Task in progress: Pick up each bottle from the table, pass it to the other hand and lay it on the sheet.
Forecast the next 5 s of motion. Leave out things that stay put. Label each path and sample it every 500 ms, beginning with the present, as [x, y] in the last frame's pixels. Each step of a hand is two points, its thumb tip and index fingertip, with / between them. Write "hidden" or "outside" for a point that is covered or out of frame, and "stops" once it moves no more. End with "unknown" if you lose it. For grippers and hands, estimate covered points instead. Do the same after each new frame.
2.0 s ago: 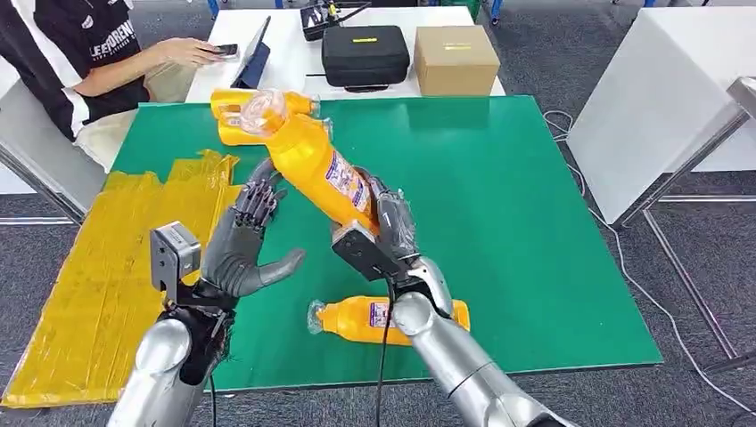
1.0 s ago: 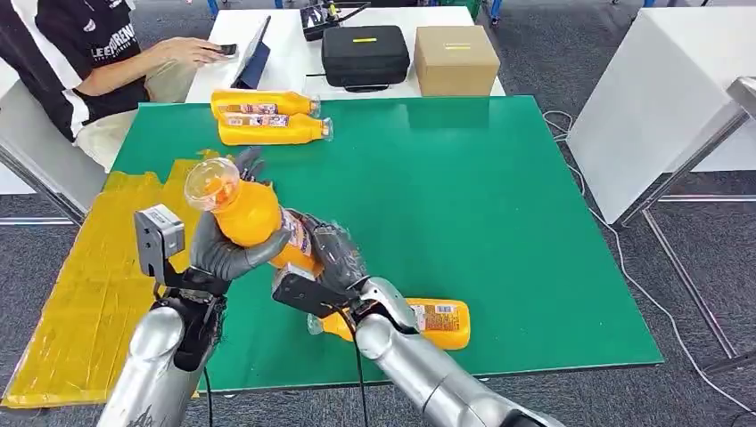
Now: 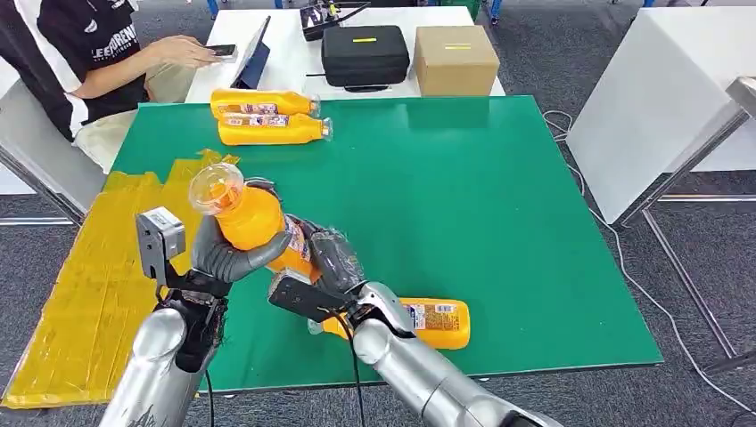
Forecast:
orange juice bottle: [257, 225] [223, 223] [139, 224] [197, 244] [229, 249] [222, 253] [207, 262] stops
orange juice bottle: [265, 105] [265, 105] [265, 105] [265, 105] [265, 105] [265, 105] [265, 105] [265, 105] [266, 94] [266, 75] [266, 73]
black smartphone: [217, 51] [217, 51] [217, 51] [217, 51] [198, 44] [161, 25] [147, 14] hidden hidden hidden hidden
left robot hand: [289, 236]/[270, 183] [246, 236]/[239, 183] [147, 247]/[164, 189] [216, 263]/[230, 214] [253, 265]/[265, 222] [249, 268]/[258, 226] [239, 277]/[246, 233] [244, 277]/[248, 225] [244, 272]/[247, 220] [248, 241]/[251, 177] [256, 243]/[264, 190]
right robot hand: [279, 276]/[287, 218] [301, 271]/[319, 195] [358, 251]/[384, 177] [355, 251]/[382, 175] [356, 258]/[382, 181] [361, 268]/[382, 191] [361, 272]/[380, 194] [360, 272]/[379, 196] [360, 274]/[378, 198] [369, 282]/[388, 208] [380, 297]/[375, 224]
human hand on the right: [203, 45]/[217, 54] [206, 42]/[220, 52] [207, 46]/[220, 52] [207, 45]/[219, 51] [185, 36]/[203, 45] [133, 19]/[155, 30] [131, 28]/[142, 40] [198, 69]/[209, 83] [236, 73]/[248, 98] [251, 84]/[271, 107] [234, 99]/[248, 132]
human hand on the left: outside outside outside outside outside [155, 18]/[175, 38] [147, 4]/[159, 27] outside outside outside outside

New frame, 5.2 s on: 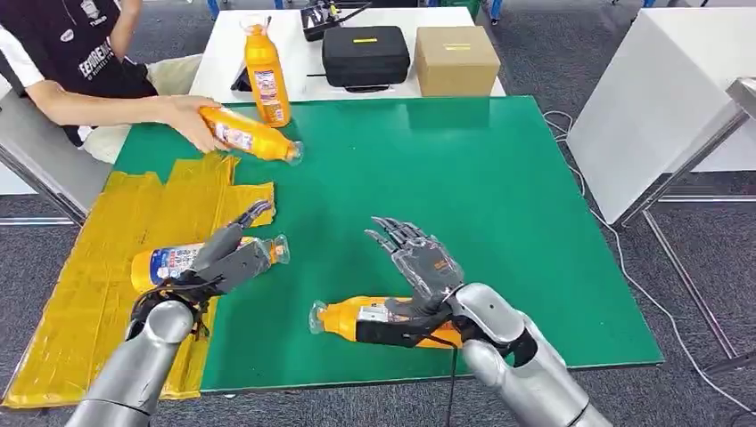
orange juice bottle: [207, 262] [207, 262] [197, 232] [187, 203] [163, 143] [174, 88] [187, 77] stops
orange juice bottle: [391, 321] [391, 321] [391, 321] [391, 321] [391, 321] [391, 321] [391, 321] [391, 321] [390, 318] [386, 304] [381, 290]
orange juice bottle: [248, 133] [222, 78] stops
left robot hand: [260, 249]/[268, 204] [266, 241]/[256, 201] [248, 242]/[218, 186] [229, 244]/[179, 171] [213, 252]/[148, 171] [208, 274]/[141, 195] [209, 275]/[140, 198] [211, 271]/[143, 194] [213, 270]/[147, 192] [217, 275]/[152, 196] [221, 281]/[156, 200]
right robot hand: [387, 304]/[366, 231] [387, 331]/[352, 261] [411, 353]/[379, 282] [435, 375]/[406, 303] [461, 387]/[434, 313] [446, 372]/[424, 299] [418, 356]/[399, 286] [420, 355]/[405, 288] [427, 355]/[417, 291] [424, 346]/[420, 283] [421, 336]/[422, 275]
human hand on the right: [220, 106]/[229, 147] [222, 103]/[239, 116] [191, 124]/[199, 143] [159, 146]/[159, 171] [140, 125]/[171, 155] [177, 109]/[196, 128] [193, 109]/[203, 123] [187, 97]/[198, 110] [179, 85]/[191, 97] stops

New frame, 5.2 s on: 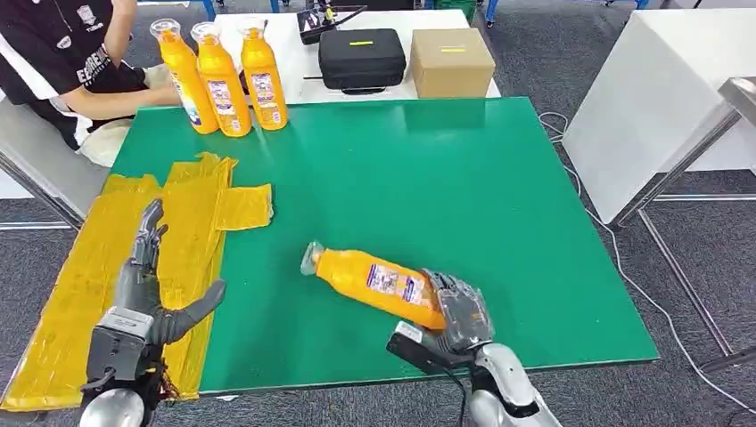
orange juice bottle: [379, 284] [372, 228] [347, 207] [312, 209] [276, 211] [254, 216] [250, 221] [240, 213] [217, 230] [216, 250] [210, 264]
left robot hand: [222, 283]/[158, 202] [280, 280]/[247, 181] [302, 268]/[281, 168] [300, 249]/[279, 158] [298, 231]/[277, 148] [285, 219]/[273, 162] [282, 222]/[262, 178] [272, 216]/[246, 170] [226, 252]/[234, 192] [235, 273]/[246, 221] [237, 286]/[248, 239]
right robot hand: [419, 333]/[423, 271] [397, 282]/[420, 223] [370, 264]/[399, 205] [340, 268]/[366, 205] [309, 271]/[332, 206] [287, 275]/[307, 210] [285, 281]/[302, 216] [287, 293]/[317, 218] [410, 244]/[491, 185] [448, 232]/[541, 177] [455, 230]/[549, 177]

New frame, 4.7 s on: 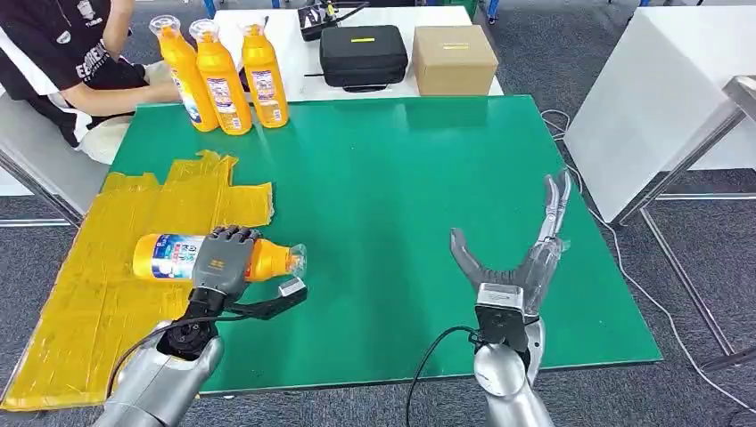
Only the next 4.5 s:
orange juice bottle: [187, 77] [187, 77] [187, 77] [187, 77] [187, 77] [187, 77] [187, 77] [187, 77] [190, 151] [194, 225]
orange juice bottle: [217, 258] [206, 268] [170, 275] [169, 270] [177, 260] [187, 258] [187, 258] [187, 258] [190, 242] [194, 225]
left robot hand: [244, 280]/[254, 232] [233, 290]/[243, 243] [201, 289]/[206, 242] [204, 284]/[205, 234] [219, 262]/[210, 209] [214, 222]/[218, 153] [194, 231]/[214, 155] [238, 251]/[228, 175] [266, 262]/[249, 186] [283, 268]/[266, 192]
right robot hand: [455, 231]/[549, 177] [455, 230]/[548, 177] [455, 229]/[547, 177] [449, 228]/[539, 175] [432, 230]/[510, 170] [419, 237]/[488, 167] [415, 247]/[468, 170] [420, 249]/[465, 176] [416, 253]/[459, 181] [411, 257]/[454, 185]
human hand on the right: [176, 84]/[188, 96] [176, 84]/[188, 96] [177, 84]/[189, 96] [178, 85]/[189, 97] [179, 85]/[191, 96] [176, 84]/[188, 96] [176, 84]/[188, 96] [128, 73]/[138, 82] [141, 131]/[138, 157] [167, 191]/[151, 235]

